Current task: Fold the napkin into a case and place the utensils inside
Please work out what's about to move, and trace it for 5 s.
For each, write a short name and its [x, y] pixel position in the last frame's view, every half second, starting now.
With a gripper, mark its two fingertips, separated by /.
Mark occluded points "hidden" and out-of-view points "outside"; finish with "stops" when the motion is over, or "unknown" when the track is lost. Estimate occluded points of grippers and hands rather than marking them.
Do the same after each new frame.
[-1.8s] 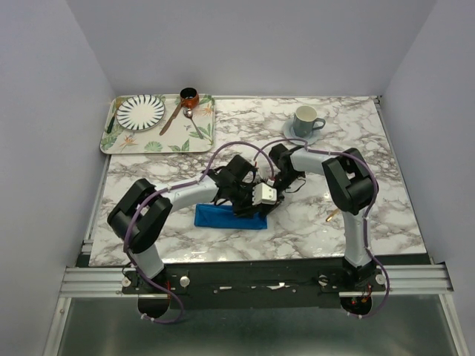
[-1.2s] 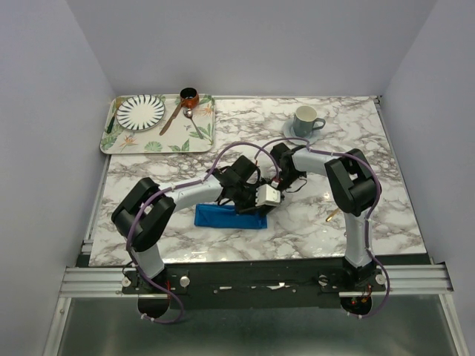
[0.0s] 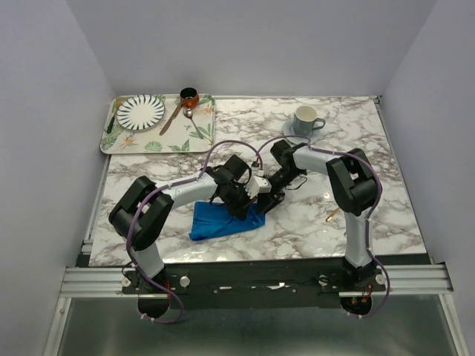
robot's right gripper: [258, 213]/[264, 212] [260, 210]/[262, 209] [261, 199]/[262, 199] [260, 203]/[260, 203] [259, 203]/[259, 203] [259, 197]/[259, 197] [258, 198]/[258, 198] [257, 205]/[257, 205] stops

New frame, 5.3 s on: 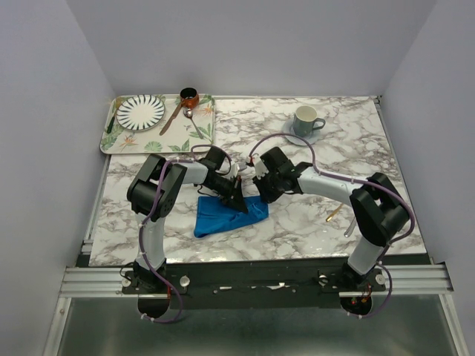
robot's right gripper: [262, 200]/[263, 199] [260, 204]/[261, 203] [256, 207]/[257, 206] [254, 207]/[254, 207] [257, 204]/[257, 204] [259, 203]/[259, 203] [261, 198]/[262, 196] [257, 196]/[259, 195] [252, 203]/[257, 199] [251, 204]/[257, 199] [255, 203]/[258, 200]

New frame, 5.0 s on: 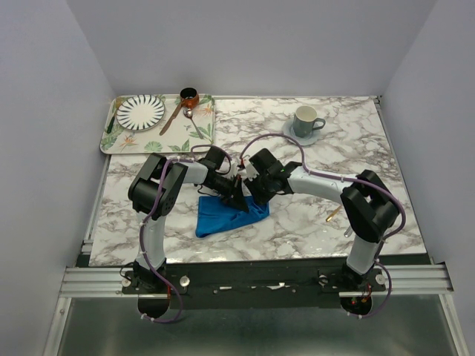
blue cloth napkin: [230, 214] [231, 212] [232, 210] [232, 208] [233, 205] [232, 201] [230, 205] [227, 212] [225, 217] stops
robot's left gripper: [248, 210]/[248, 210] [248, 210]/[248, 210] [248, 210]/[248, 210] [253, 201]/[253, 201] [254, 199]/[254, 199] [249, 195]/[251, 195] [230, 187]/[231, 186] [225, 209]/[227, 209] [233, 202]/[239, 200] [238, 203]/[244, 202] [240, 207]/[243, 206]

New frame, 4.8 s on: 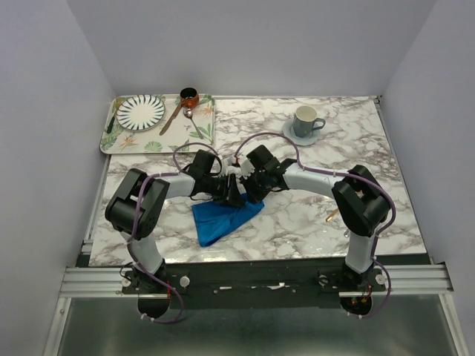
robot's left gripper: [240, 206]/[245, 205] [241, 207]/[241, 207] [241, 206]/[246, 205] [241, 204]/[247, 202] [241, 209]/[247, 207] [243, 212]/[248, 211] [244, 212]/[244, 212] [245, 210]/[246, 210] [233, 201]/[238, 201] [228, 198]/[232, 204] [240, 213]/[242, 224]

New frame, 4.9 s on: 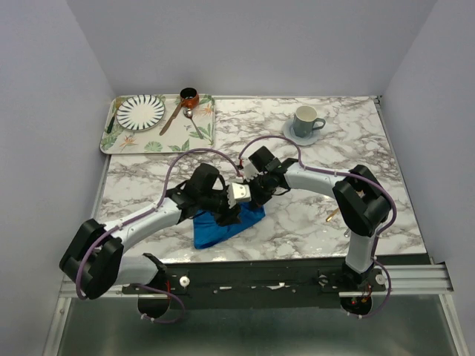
robot's left gripper: [239, 210]/[241, 221] [242, 217]/[243, 228] [242, 213]/[243, 222] [243, 214]/[243, 218] [243, 214]/[243, 218] [243, 214]/[243, 218] [243, 215]/[243, 218] [243, 214]/[243, 218] [237, 199]/[242, 209] [233, 210]/[241, 215] [234, 214]/[241, 217]

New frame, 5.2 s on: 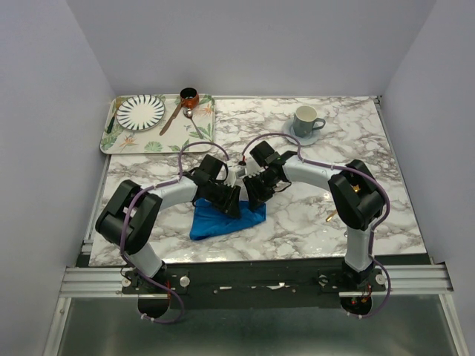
blue cloth napkin: [225, 217] [225, 217] [226, 217] [227, 217] [228, 216] [227, 214] [228, 211] [229, 208] [228, 205] stops
robot's left gripper: [235, 214]/[241, 217] [240, 216]/[244, 218] [242, 216]/[242, 216] [244, 216]/[244, 216] [245, 214]/[245, 214] [245, 211]/[245, 211] [245, 206]/[245, 206] [245, 202]/[245, 202] [246, 197]/[246, 197] [238, 200]/[242, 198] [239, 201]/[239, 201]
robot's right gripper: [251, 209]/[254, 208] [251, 209]/[254, 207] [253, 207]/[253, 207] [254, 206]/[254, 206] [253, 205]/[253, 205] [252, 203]/[252, 203] [251, 202]/[251, 202] stops

